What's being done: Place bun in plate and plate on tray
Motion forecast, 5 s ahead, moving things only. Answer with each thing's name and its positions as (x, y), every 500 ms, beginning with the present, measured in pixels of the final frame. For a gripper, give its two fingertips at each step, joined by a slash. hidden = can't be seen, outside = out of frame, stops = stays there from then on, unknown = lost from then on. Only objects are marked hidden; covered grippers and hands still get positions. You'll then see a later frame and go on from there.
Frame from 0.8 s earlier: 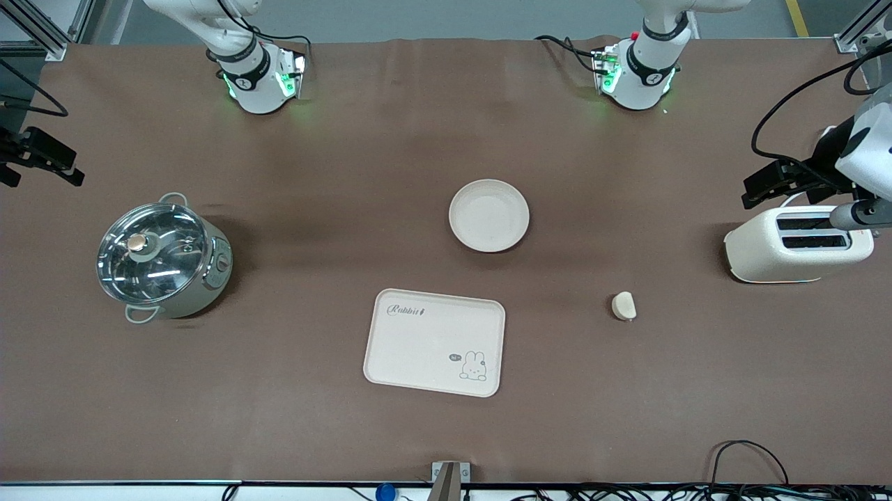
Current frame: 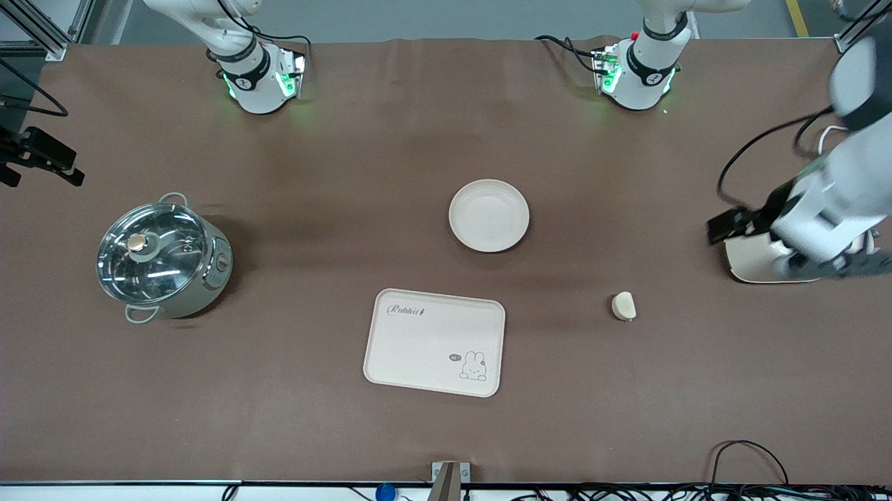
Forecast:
small pale bun: (624, 306) (624, 306) (624, 306) hidden hidden hidden hidden hidden hidden hidden (499, 218)
robot's left gripper: (713, 238)/(768, 236) (631, 316)/(675, 314) (613, 324)/(650, 323) (604, 310)/(636, 309) (611, 309)/(628, 309) (557, 283)/(574, 281) (492, 234)/(508, 231) (486, 221)/(509, 215) (482, 233)/(516, 220) (543, 282)/(583, 267) (638, 265)/(689, 255)
robot's right gripper: (20, 182)/(79, 181) (20, 182)/(79, 181) (20, 182)/(79, 181) (20, 182)/(79, 181) (20, 182)/(79, 181) (19, 181)/(78, 181) (19, 181)/(78, 181) (19, 181)/(78, 181) (75, 204)/(128, 198) (247, 253)/(283, 247) (387, 243)/(420, 243)

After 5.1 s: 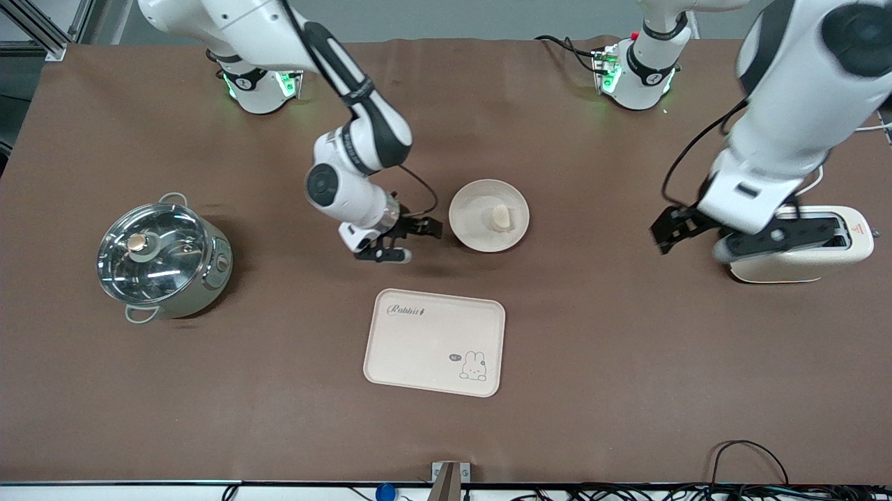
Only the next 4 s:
small pale bun: (499, 218) (499, 218) (500, 220) (489, 271) (469, 330) (454, 355) (445, 351) stops
round cream plate: (489, 216) (489, 216) (489, 217) (476, 265) (453, 324) (438, 349) (429, 347) stops
robot's left gripper: (665, 249)/(720, 239) (739, 223)/(794, 211) (739, 210)/(797, 206) (735, 203)/(794, 201) stops
robot's right gripper: (407, 234)/(439, 235) (436, 223)/(460, 224) (451, 220)/(457, 220) (447, 248)/(449, 248) (414, 315)/(415, 315) (389, 343)/(395, 345) (285, 367)/(316, 368) (128, 343)/(171, 343) (71, 250)/(120, 249)

